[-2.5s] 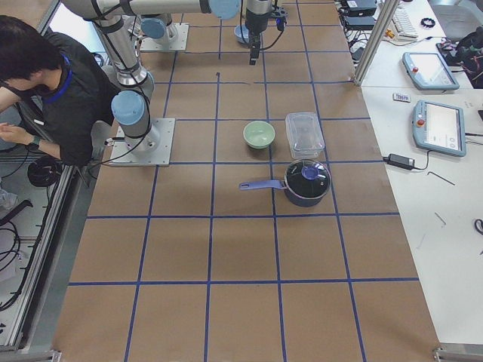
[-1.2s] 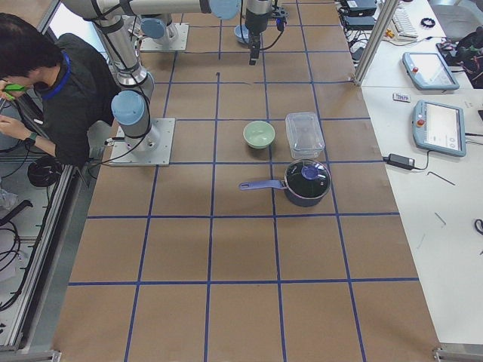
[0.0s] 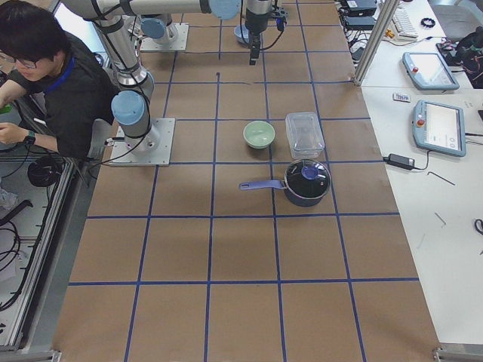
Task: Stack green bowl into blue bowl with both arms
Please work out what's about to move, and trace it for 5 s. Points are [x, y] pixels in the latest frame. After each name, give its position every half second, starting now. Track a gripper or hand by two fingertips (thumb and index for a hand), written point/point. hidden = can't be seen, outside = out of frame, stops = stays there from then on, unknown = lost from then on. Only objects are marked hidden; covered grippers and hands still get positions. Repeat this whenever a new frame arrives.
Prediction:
green bowl: [259, 134] [259, 134] [259, 134] [259, 134] [259, 134] [259, 134] [259, 134] [259, 134] [260, 133] [264, 131] [268, 129]
blue bowl: [246, 35] [246, 35] [246, 35] [246, 35] hidden [253, 37] [256, 48] [261, 63] [264, 74] [265, 76] [265, 79]
left gripper: outside outside outside outside outside [254, 34]/[253, 31] [256, 45]/[256, 42] [260, 60]/[260, 57] [263, 64]/[263, 60] [267, 50]/[266, 46] [270, 37]/[269, 32]
right gripper: [252, 65]/[254, 59] [252, 65]/[254, 59] [257, 79]/[259, 73] [263, 95]/[265, 89] [268, 121]/[271, 114] [270, 140]/[273, 133] [269, 147]/[272, 140] [266, 150]/[269, 144] [265, 150]/[268, 145] [267, 147]/[269, 143] [268, 144]/[270, 141]
hand on the left: [1, 124]/[0, 129] outside outside [5, 94]/[0, 98] [5, 97]/[0, 100] outside outside outside outside outside outside
hand on the right: [3, 104]/[0, 109] [12, 74]/[21, 86] [14, 73]/[17, 83] [10, 75]/[6, 83] [8, 76]/[2, 83] outside outside outside outside outside outside

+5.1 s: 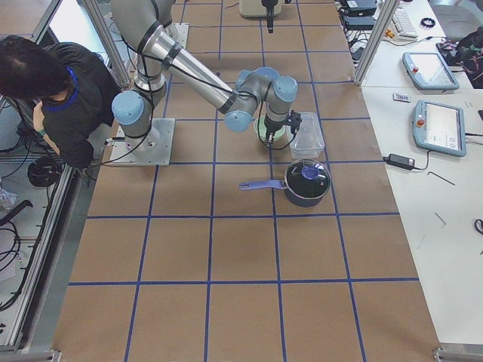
green bowl: [269, 129] [273, 108] [276, 87] [277, 74] [273, 74] [269, 73] [267, 74] stops
right gripper: [269, 143]/[270, 140] [271, 121]/[272, 118] [273, 99]/[274, 96] [273, 85]/[274, 82] [270, 84]/[271, 81] [267, 83]/[268, 80] [270, 83]/[272, 79] [276, 82]/[278, 77] [281, 81]/[282, 75] [271, 73]/[273, 67] [262, 65]/[263, 59]

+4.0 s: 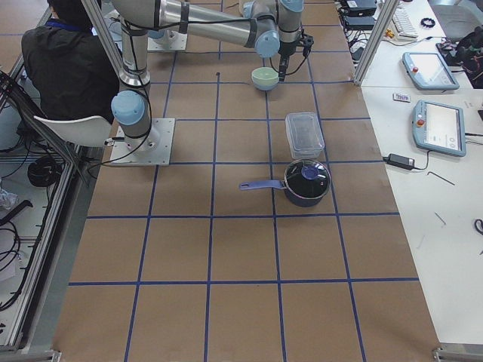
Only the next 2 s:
right gripper: [281, 81]/[283, 75] [272, 73]/[274, 67] [263, 65]/[264, 59] [258, 62]/[259, 56] [255, 61]/[257, 55]

